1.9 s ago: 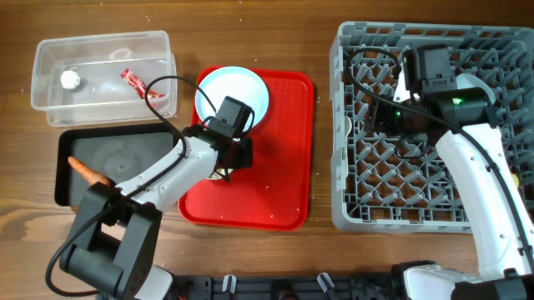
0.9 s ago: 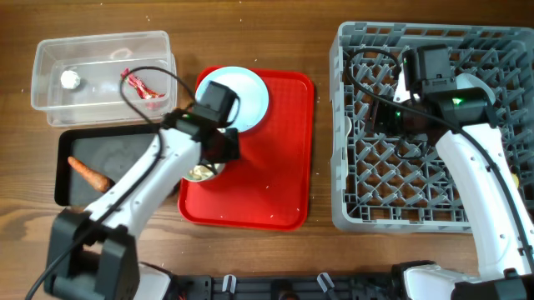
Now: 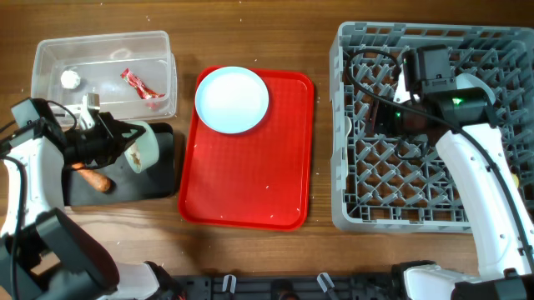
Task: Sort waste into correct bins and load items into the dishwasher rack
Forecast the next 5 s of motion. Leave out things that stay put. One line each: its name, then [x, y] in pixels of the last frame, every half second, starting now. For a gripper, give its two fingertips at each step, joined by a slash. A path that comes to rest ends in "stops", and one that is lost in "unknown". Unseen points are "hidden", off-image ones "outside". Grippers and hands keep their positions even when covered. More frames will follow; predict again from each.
pale green bowl: [141, 147] [143, 145] [140, 144] [139, 143] [136, 145] [132, 146] [154, 142] [213, 140] [253, 149] [265, 154] [266, 154]
rice and food scraps: [134, 154] [130, 159] [132, 166] [133, 169] [133, 170] [133, 170] [134, 170] [136, 169] [133, 162] stops
robot's left gripper: [145, 130]/[145, 129] [144, 130]/[144, 130] [135, 136]/[135, 136] [136, 136]/[136, 136] [135, 136]/[135, 136] [125, 137]/[125, 137] [128, 136]/[128, 136] [208, 137]/[208, 137] [282, 156]/[282, 156] [231, 136]/[253, 134] [153, 154]/[180, 136]
robot's right gripper: [368, 120]/[395, 125] [368, 122]/[396, 127] [368, 124]/[396, 129] [368, 124]/[396, 130] [368, 125]/[396, 131] [368, 126]/[396, 132] [368, 126]/[396, 132] [368, 125]/[396, 131] [364, 121]/[393, 127] [315, 108]/[345, 108] [278, 149]/[296, 147]

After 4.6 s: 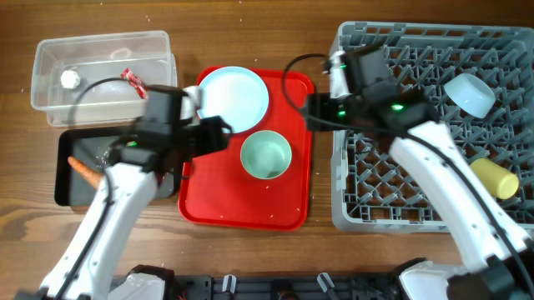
pale green bowl: [266, 154] [270, 150] [328, 91] [469, 31] [469, 43] [444, 59] [429, 67] [427, 69] [424, 72] stops
light blue plate: [232, 100] [232, 100] [232, 100] [232, 100] [232, 100] [232, 100] [232, 100] [232, 100] [232, 100] [256, 86] [295, 63]
robot's left gripper: [204, 138]/[230, 132] [153, 154]/[181, 136] [153, 155]/[181, 136] [153, 155]/[181, 136] [153, 157]/[181, 139] [153, 157]/[181, 139] [153, 158]/[181, 139] [149, 165]/[180, 145] [115, 189]/[146, 158] stops
robot's right gripper: [299, 113]/[329, 111] [282, 154]/[291, 153] [320, 114]/[320, 114] [493, 51]/[493, 51] [486, 49]/[486, 49] [446, 69]/[446, 69] [401, 83]/[420, 83] [288, 62]/[314, 61] [251, 111]/[274, 112] [270, 117]/[270, 117] [310, 100]/[310, 100]

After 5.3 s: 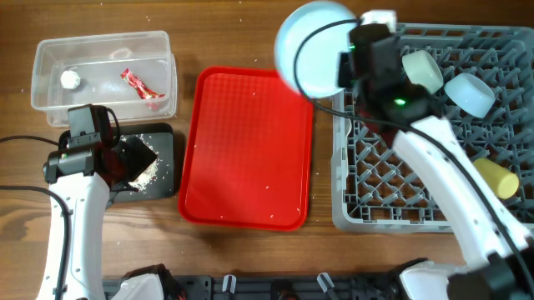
light blue plate: [319, 49] [360, 55] [391, 61] [386, 55] stops
robot's left gripper: [114, 189]/[146, 158] [114, 189]/[146, 158] [114, 189]/[146, 158] [114, 189]/[146, 158] [117, 186]/[148, 155] [167, 164]/[205, 150] [147, 159]/[187, 143] [120, 177]/[164, 159] [117, 196]/[162, 180] stops
robot's right gripper: [373, 46]/[373, 46] [446, 43]/[446, 43] [412, 60]/[412, 60] [371, 85]/[392, 81] [338, 97]/[368, 99] [309, 99]/[348, 102] [405, 90]/[445, 106] [413, 139]/[459, 150] [419, 146]/[467, 157] [412, 146]/[461, 155] [405, 172]/[459, 168]

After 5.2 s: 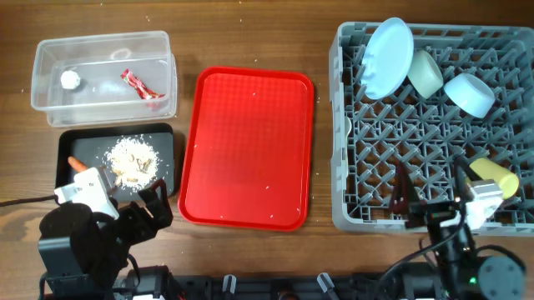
robot's left gripper: [117, 197]/[162, 181] [117, 197]/[162, 181] [117, 197]/[162, 181] [117, 197]/[162, 181] [117, 197]/[162, 181] [118, 200]/[163, 185] [129, 158]/[171, 153] [135, 161]/[177, 157] stops
robot's right gripper: [400, 162]/[453, 154] [393, 145]/[443, 141] [379, 153]/[424, 151] stops

